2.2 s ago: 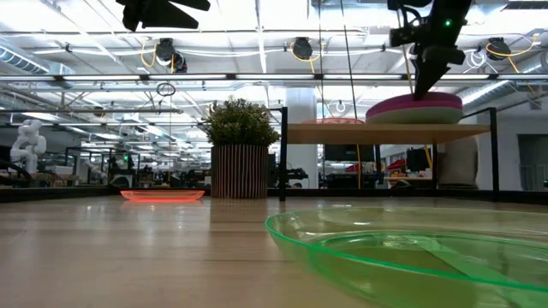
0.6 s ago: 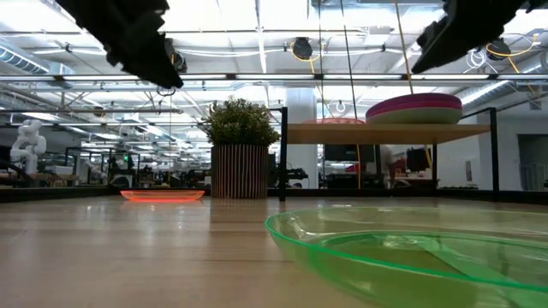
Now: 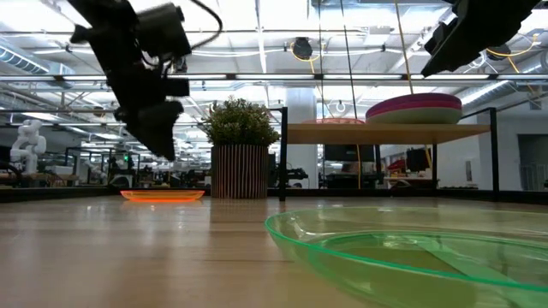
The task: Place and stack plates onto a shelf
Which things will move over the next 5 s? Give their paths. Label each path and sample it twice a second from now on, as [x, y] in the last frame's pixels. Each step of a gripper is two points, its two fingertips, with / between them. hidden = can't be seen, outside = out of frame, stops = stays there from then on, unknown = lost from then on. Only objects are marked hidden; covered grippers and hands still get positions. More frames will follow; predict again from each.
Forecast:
translucent orange plate: [163, 196] [163, 196] [163, 196] [162, 194] [161, 188] [160, 182] [169, 164] [192, 126] [230, 65] [257, 39] [296, 38]
robot's left gripper: [161, 156]/[172, 160] [157, 176]/[167, 184] [157, 186]/[164, 197] [162, 194]/[164, 198] [164, 195]/[164, 195] [164, 188]/[164, 188] [170, 159]/[170, 159] [194, 108]/[194, 108] [224, 44]/[224, 44] [250, 23]/[250, 23] [284, 24]/[284, 24]
robot's right gripper: [430, 68]/[423, 74] [419, 65]/[414, 71] [416, 62]/[410, 67] [412, 62]/[406, 67] [412, 63]/[405, 68] [412, 63]/[406, 68] [412, 64]/[405, 68] [414, 67]/[408, 71] stops

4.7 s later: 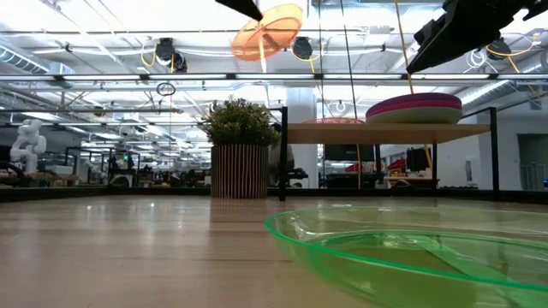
translucent orange plate: [267, 33] [315, 41] [335, 67] [336, 90] [332, 109] [331, 119] stops
robot's left gripper: [260, 19]/[260, 19] [306, 31]/[306, 31] [325, 66]/[325, 66] [329, 94]/[329, 94] [323, 104]/[323, 105] [326, 109]/[327, 113] [327, 95]/[329, 99] [305, 82]/[307, 83] [272, 67]/[269, 65] [235, 52]/[229, 48] [226, 44]/[218, 39]
robot's right gripper: [414, 67]/[408, 71] [415, 68]/[409, 72] [419, 73]/[412, 77] [420, 74]/[414, 78] [420, 74]/[414, 78] [423, 74]/[416, 78] [423, 74]/[416, 79] [422, 73]/[416, 78] [499, 70]/[484, 82] outside outside

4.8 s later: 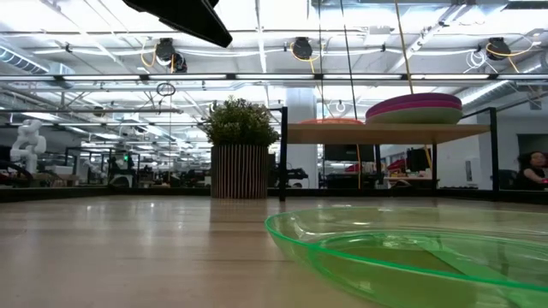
pink plate: hidden hidden hidden hidden hidden hidden hidden [545, 196] [545, 196] [542, 187] [540, 175]

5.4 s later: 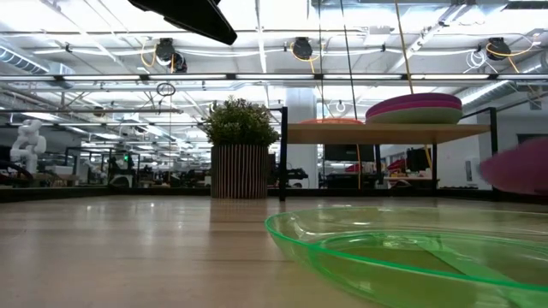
pink plate: [538, 166] [501, 116] [457, 76] [412, 67] [385, 70] [382, 81] [389, 79] [392, 80] [395, 80] [403, 82] [413, 88]
robot's left gripper: [232, 41]/[224, 36] [232, 41]/[224, 36] [231, 41]/[224, 36] [231, 41]/[224, 35] [231, 41]/[224, 34] [231, 41]/[224, 34] [224, 72]/[217, 67] [236, 57]/[230, 51] [236, 56]/[230, 50] stops
robot's right gripper: outside outside [524, 60]/[524, 60] [442, 47]/[442, 47] [407, 64]/[407, 64] [403, 75]/[403, 75] [408, 69]/[408, 69] [408, 69]/[408, 69] [409, 69]/[409, 69] [412, 68]/[412, 68] [426, 88]/[426, 88]

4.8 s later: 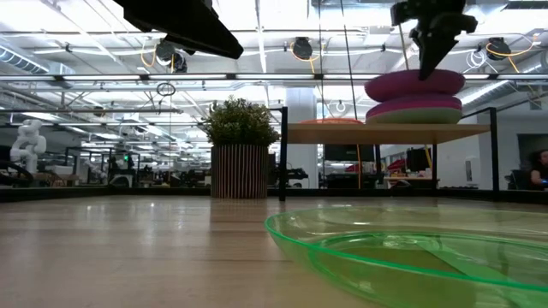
pink plate: [414, 86] [410, 92] [406, 97] [413, 100] stops
robot's left gripper: [238, 53]/[232, 47] [238, 53]/[232, 47] [240, 50]/[234, 44] [241, 49]/[235, 42] [241, 49]/[235, 42] [241, 47]/[235, 40] [228, 43]/[217, 37] [230, 71]/[209, 69] [277, 61]/[255, 67] [245, 112]/[220, 124] [265, 196]/[236, 223]
robot's right gripper: [423, 78]/[423, 78] [424, 94]/[424, 94] [414, 92]/[414, 92] [416, 97]/[416, 97] [413, 96]/[411, 94] [406, 67]/[406, 68] [402, 26]/[399, 33] [416, 22]/[407, 32] [437, 33]/[424, 45] [440, 12]/[427, 25] [440, 13]/[427, 26]

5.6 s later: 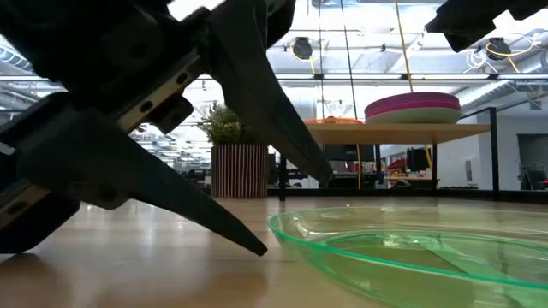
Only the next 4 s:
translucent green plate: [439, 255] [444, 253] [436, 204] [425, 143] [410, 92] [380, 84] [380, 88] [344, 32] [330, 42]
robot's left gripper: [310, 189]/[250, 254] [288, 234]/[263, 258] [279, 251]/[276, 253] [270, 187]/[269, 188] [277, 112]/[276, 113] [299, 83]/[299, 84] [316, 90]/[316, 91] [314, 34]/[313, 35] [313, 36]/[313, 37]
robot's right gripper: [441, 13]/[428, 26] [441, 13]/[428, 26] [441, 13]/[428, 26] [446, 9]/[432, 23] outside/[444, 15] outside/[457, 5] outside stops

